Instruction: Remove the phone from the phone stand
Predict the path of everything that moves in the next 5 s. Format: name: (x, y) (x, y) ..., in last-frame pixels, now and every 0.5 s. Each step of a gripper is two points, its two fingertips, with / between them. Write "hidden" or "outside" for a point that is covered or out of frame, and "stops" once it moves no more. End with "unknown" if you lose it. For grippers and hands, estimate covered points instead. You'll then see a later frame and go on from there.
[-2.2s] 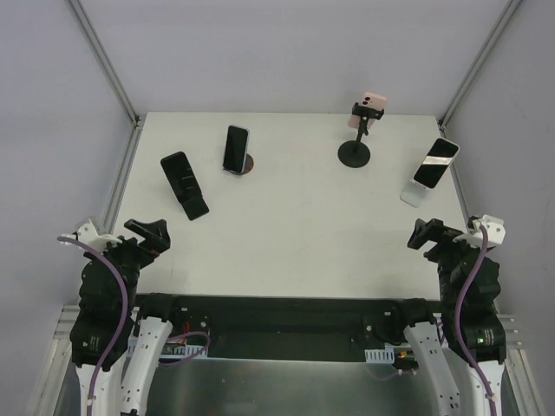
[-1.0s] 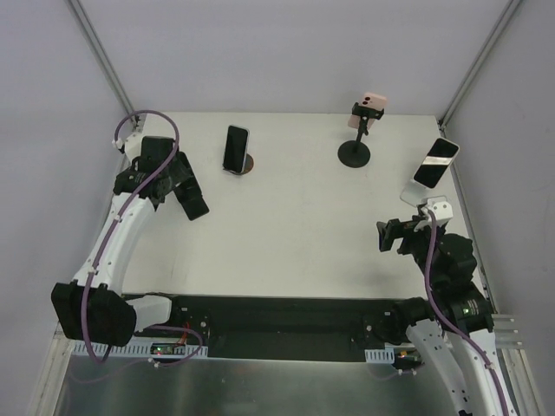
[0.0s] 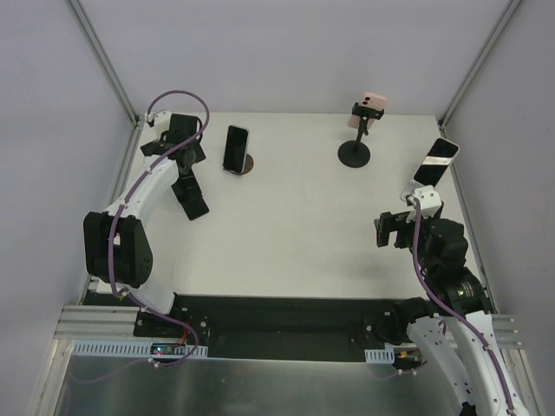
black phone: (180, 176) (180, 176) (180, 176) (181, 173) (185, 166) (205, 182) (222, 215) (226, 235) (227, 246) stops
robot's left gripper: (161, 170)/(189, 157) (162, 178)/(190, 165) (168, 177)/(190, 167) (168, 175)/(190, 166) (170, 158)/(194, 150) (191, 179)/(216, 175) (212, 211)/(236, 209) (220, 228)/(242, 227) (219, 242)/(241, 241) stops
robot's right gripper: (376, 220)/(409, 212) (375, 219)/(408, 211) (375, 219)/(408, 211) (375, 219)/(407, 211) (374, 218)/(407, 210) (369, 220)/(400, 210) (365, 219)/(396, 210) stops

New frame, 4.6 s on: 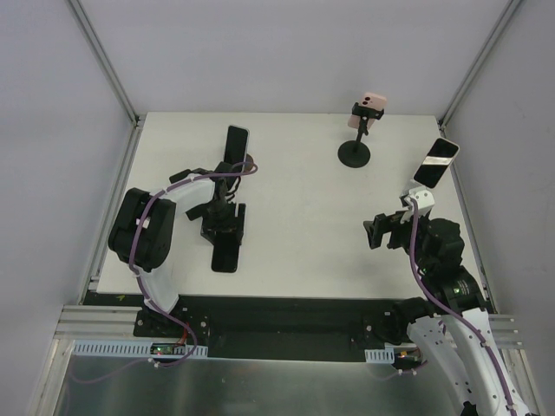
black folding phone stand: (190, 194) (190, 194) (190, 194) (190, 194) (190, 194) (193, 193) (202, 185) (237, 188) (287, 204) (307, 212) (313, 213)
robot's left gripper: (219, 243)/(240, 243) (217, 244)/(244, 244) (214, 226)/(242, 224) (159, 191)/(186, 178) (167, 184)/(186, 176) (186, 184)/(190, 183) (196, 178)/(196, 178) (228, 170)/(228, 170) (292, 192)/(293, 192) (308, 202)/(308, 202) (309, 203)/(310, 204)
robot's right gripper: (365, 222)/(395, 212) (365, 222)/(396, 212) (365, 222)/(396, 213) (366, 221)/(396, 212) (369, 222)/(400, 212) (369, 221)/(400, 212) (360, 220)/(389, 211) (335, 215)/(358, 203) (312, 212)/(330, 198) (308, 214)/(319, 198) (310, 208)/(311, 207)

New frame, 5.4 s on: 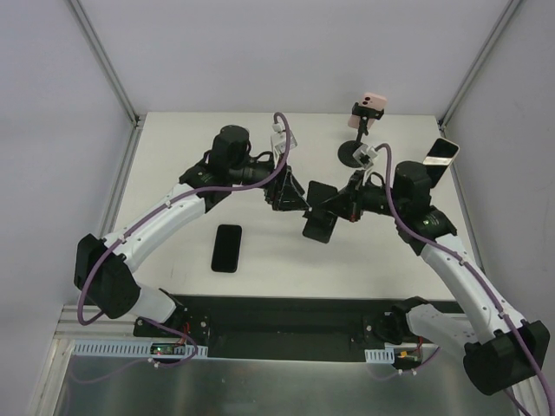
black folding phone stand: (320, 211) (379, 215) (432, 227) (437, 224) stops
robot's left gripper: (305, 191)/(310, 204) (234, 174)/(259, 182) (189, 187)/(221, 188) (187, 177)/(220, 179) stops
robot's right gripper: (320, 204)/(320, 204) (390, 202)/(391, 202) (436, 216)/(436, 216) (451, 215)/(452, 215) (446, 212)/(448, 214) (441, 214)/(459, 226) (457, 201)/(484, 219) (459, 157)/(490, 173) (435, 149)/(465, 162) (429, 153)/(457, 164) (428, 152)/(455, 164)

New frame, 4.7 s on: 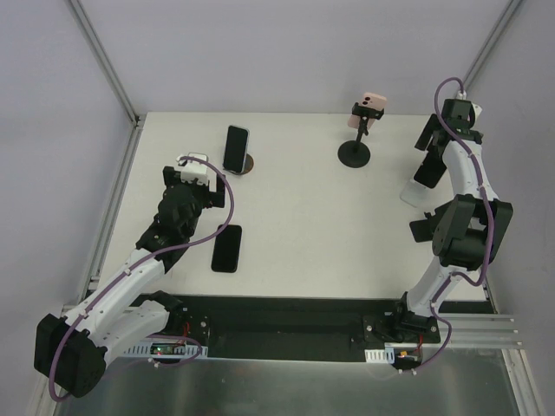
phone in cream case: (436, 162) (436, 162) (436, 162) (436, 162) (434, 158) (411, 154) (363, 184) (338, 201) (334, 204) (332, 203) (296, 212)
robot's left gripper: (186, 175)/(219, 180) (186, 175)/(220, 181) (187, 175)/(220, 181) (189, 176)/(222, 183) (193, 178)/(225, 185) (208, 176)/(239, 183) (260, 179)/(286, 189) (301, 197)/(323, 209) (313, 214)/(325, 221) (323, 217)/(324, 217) (284, 226)/(286, 226)
robot's right gripper: (428, 149)/(456, 161) (426, 155)/(453, 167) (426, 156)/(451, 167) (427, 158)/(449, 167) (428, 152)/(451, 161) (400, 144)/(424, 152) (342, 180)/(365, 188) (326, 193)/(346, 202) (325, 195)/(344, 204) (324, 196)/(343, 204) (325, 195)/(349, 200)

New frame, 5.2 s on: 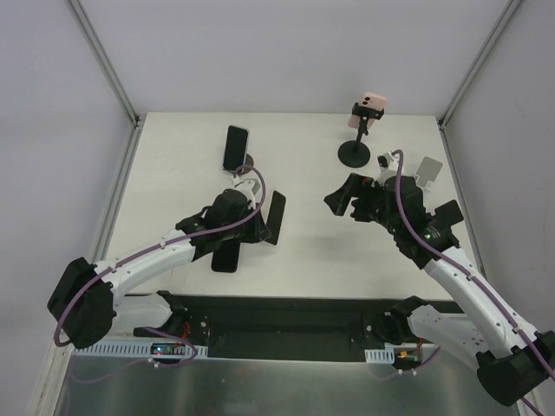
phone in cream case: (275, 218) (261, 237) (257, 244) (256, 246) stops
robot's left gripper: (268, 233)/(270, 233) (254, 253)/(255, 253) (252, 259)/(254, 259) (250, 261)/(256, 260) (247, 256)/(258, 255) (244, 255)/(260, 253) (247, 253)/(262, 252) (244, 257)/(261, 255) (241, 259)/(262, 257) (271, 243)/(297, 246) (270, 259)/(296, 264)
robot's right gripper: (327, 198)/(352, 201) (327, 205)/(352, 208) (327, 205)/(352, 209) (326, 207)/(351, 210) (326, 207)/(351, 211) (326, 208)/(351, 211) (328, 207)/(353, 211) (327, 208)/(352, 212) (327, 208)/(351, 212) (330, 207)/(355, 211) (336, 209)/(362, 213)

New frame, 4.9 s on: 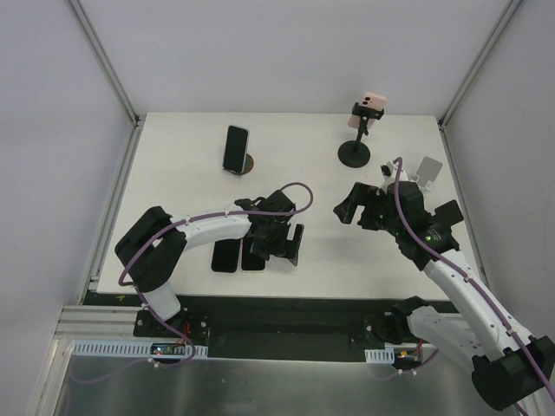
silver phone stand: (421, 182) (421, 182) (421, 182) (421, 182) (421, 182) (421, 182) (421, 185) (427, 198) (427, 205) stops
robot's left gripper: (271, 259)/(297, 263) (264, 259)/(291, 263) (236, 221)/(266, 219) (185, 207)/(217, 204) (177, 206)/(210, 205) (177, 205)/(210, 204) stops
robot's right gripper: (336, 208)/(362, 213) (337, 208)/(363, 212) (357, 197)/(388, 199) (409, 165)/(441, 174) (428, 159)/(456, 172) (420, 158)/(445, 172) (425, 167)/(442, 177) (436, 181)/(451, 195) (442, 188)/(450, 205) (445, 189)/(451, 206) (444, 185)/(454, 209)

